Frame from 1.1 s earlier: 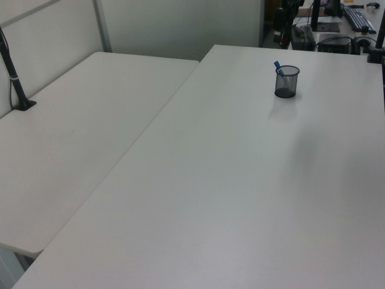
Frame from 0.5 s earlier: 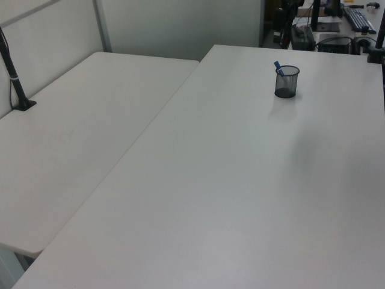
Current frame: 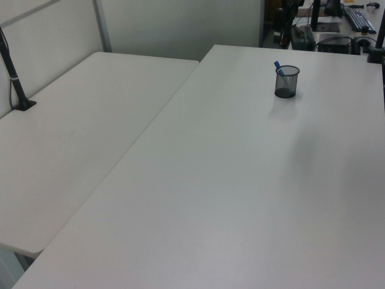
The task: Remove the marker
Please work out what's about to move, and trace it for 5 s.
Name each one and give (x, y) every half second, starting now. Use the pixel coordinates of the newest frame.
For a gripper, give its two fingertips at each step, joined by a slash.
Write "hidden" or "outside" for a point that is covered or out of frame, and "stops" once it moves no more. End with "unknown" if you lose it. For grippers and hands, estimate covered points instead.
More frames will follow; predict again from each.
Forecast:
blue and white marker: (284, 77) (284, 77) (284, 77) (284, 77) (284, 77) (284, 77) (285, 77) (285, 61) (292, 43) (283, 74) (267, 113)
gripper: (287, 32)/(277, 42) (290, 37)/(286, 48) (284, 42)/(278, 54) (286, 38)/(277, 49) (285, 50)/(276, 62) (282, 56)/(275, 66) (278, 64)/(276, 66) (277, 44)/(276, 46) (292, 12)/(290, 13) (269, 66)/(267, 68) (254, 102)/(252, 103)

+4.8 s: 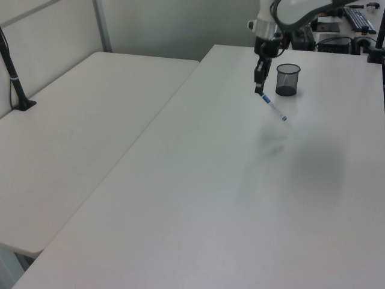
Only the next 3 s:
blue and white marker: (272, 105) (260, 125) (255, 131) (253, 134) stops
gripper: (259, 92)/(258, 93) (245, 114)/(244, 116) (238, 125)/(237, 127) (238, 117)/(232, 125) (269, 55)/(259, 67) (307, 29)/(296, 40) (297, 31)/(286, 42)

